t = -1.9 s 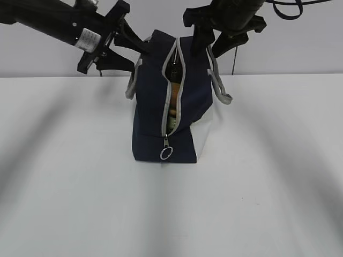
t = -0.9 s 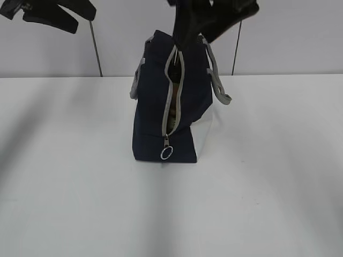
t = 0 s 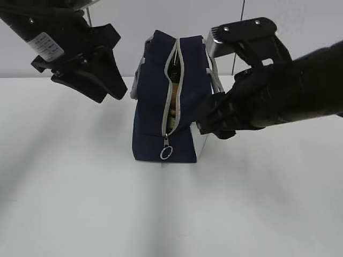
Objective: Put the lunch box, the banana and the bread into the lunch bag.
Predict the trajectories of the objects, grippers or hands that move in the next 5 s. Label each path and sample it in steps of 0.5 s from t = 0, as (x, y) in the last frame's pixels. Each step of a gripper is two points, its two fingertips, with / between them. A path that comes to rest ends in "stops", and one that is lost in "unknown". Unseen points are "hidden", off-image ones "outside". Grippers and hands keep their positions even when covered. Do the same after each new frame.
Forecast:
robot's left gripper: (107, 96)/(123, 93) (103, 98)/(119, 96) (99, 99)/(114, 98) (94, 99)/(110, 99) (90, 100)/(106, 100) (90, 99)/(105, 100) (91, 102)/(106, 103) stops
robot's right gripper: (199, 123)/(219, 112) (187, 121)/(206, 110) (180, 148)/(198, 136) (168, 173)/(183, 157) (160, 170)/(175, 156) (152, 167)/(167, 154) (151, 167)/(166, 155) (159, 163)/(168, 156) (158, 156)/(166, 151) (163, 160)/(166, 158) (163, 154)/(163, 154)

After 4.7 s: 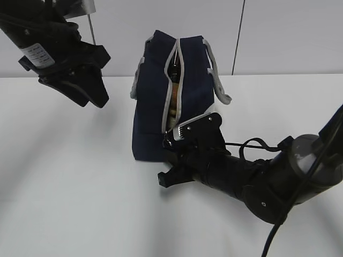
navy lunch bag: (171, 97) (171, 97) (171, 97) (171, 97) (171, 97) (171, 97) (171, 97) (173, 96) (166, 94) (162, 90) (162, 91)
robot's left gripper: (91, 102)/(106, 102) (91, 102)/(106, 103) (91, 102)/(106, 103) (92, 102)/(107, 103) (92, 102)/(107, 103) (93, 102)/(107, 103) (94, 102)/(108, 102) (96, 102)/(110, 101) (97, 100)/(111, 100) (101, 92)/(115, 92) (110, 80)/(123, 80)
robot's right gripper: (163, 155)/(163, 155) (163, 154)/(163, 154) (162, 155)/(164, 154) (162, 155)/(164, 153) (161, 150)/(161, 150) (162, 152)/(162, 152) (162, 135)/(162, 135) (167, 114)/(167, 114) (152, 84)/(152, 84) (150, 49)/(150, 49) (158, 26)/(158, 26)

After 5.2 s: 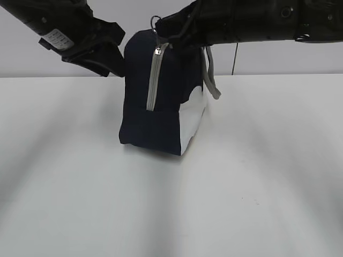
navy lunch bag: (162, 91) (163, 95) (164, 97) (163, 97) (163, 97) (163, 100) (163, 104) (161, 108) (158, 110) stops
robot's left gripper: (113, 72)/(126, 72) (111, 51)/(125, 50) (130, 77)/(139, 79) (132, 75)/(140, 76) (135, 75)/(137, 75) (138, 77)/(138, 77) (142, 82)/(142, 82) (139, 95)/(139, 95) (136, 99)/(136, 99) (133, 99)/(133, 99) (138, 88)/(138, 88)
robot's right gripper: (158, 29)/(158, 29) (157, 35)/(157, 35) (161, 33)/(161, 33) (160, 33)/(160, 33) (158, 32)/(158, 32) (156, 33)/(156, 33) (157, 16)/(157, 16) (156, 21)/(156, 21) (149, 18)/(149, 18) (157, 25)/(157, 25) (168, 35)/(168, 35)

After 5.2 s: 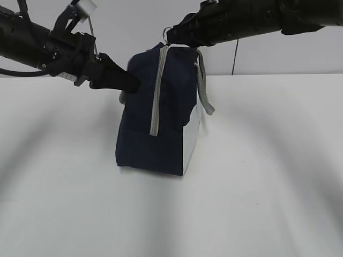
navy lunch bag: (159, 111) (159, 109) (160, 108) (156, 110) (151, 116) (145, 123) (141, 128) (140, 129) (138, 130) stops
robot's left gripper: (140, 87)/(140, 87) (141, 83)/(141, 83) (141, 82)/(141, 82) (139, 88)/(139, 88) (126, 87)/(126, 87) (123, 94)/(123, 94) (117, 109)/(117, 109) (119, 117)/(119, 117) (101, 93)/(107, 96) (97, 38)/(110, 35) (115, 41)/(126, 35)
robot's right gripper: (169, 38)/(169, 38) (169, 40)/(169, 40) (178, 36)/(178, 36) (173, 30)/(173, 30) (170, 42)/(170, 42) (167, 49)/(167, 49) (164, 54)/(164, 54) (163, 53)/(163, 53) stops

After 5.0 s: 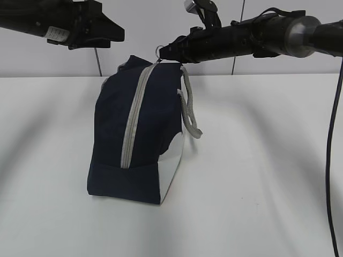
navy lunch bag: (137, 130) (137, 130) (137, 130) (137, 130) (138, 129) (140, 124) (140, 122) stops
robot's left gripper: (113, 41)/(124, 36) (126, 56)/(135, 49) (135, 65)/(143, 59) (144, 62)/(145, 61) (143, 55)/(144, 55) (144, 49)/(145, 48) (146, 46)/(146, 46) (146, 45)/(146, 45) (145, 46)/(146, 46) (129, 46)/(139, 45) (76, 36)/(89, 32)
robot's right gripper: (161, 54)/(161, 54) (161, 55)/(161, 55) (161, 55)/(161, 55) (161, 55)/(161, 55) (158, 48)/(158, 48) (160, 38)/(160, 38) (163, 39)/(163, 39) (164, 56)/(164, 56) (163, 58)/(164, 58) (162, 29)/(173, 33) outside

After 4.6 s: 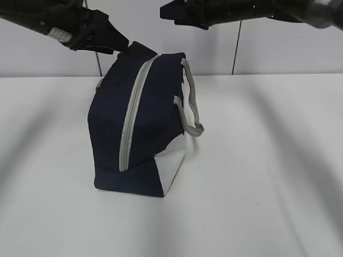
robot's left gripper: (119, 48)/(130, 46) (67, 39)/(80, 35) (12, 53)/(29, 50) outside outside stops
robot's right gripper: (161, 18)/(173, 21) outside outside/(225, 1) (220, 32)/(244, 26) (226, 66)/(251, 56) (247, 68)/(273, 57) (251, 77)/(277, 66) (250, 77)/(276, 67) (275, 128)/(299, 109) (250, 134)/(272, 118) (292, 115)/(317, 104)

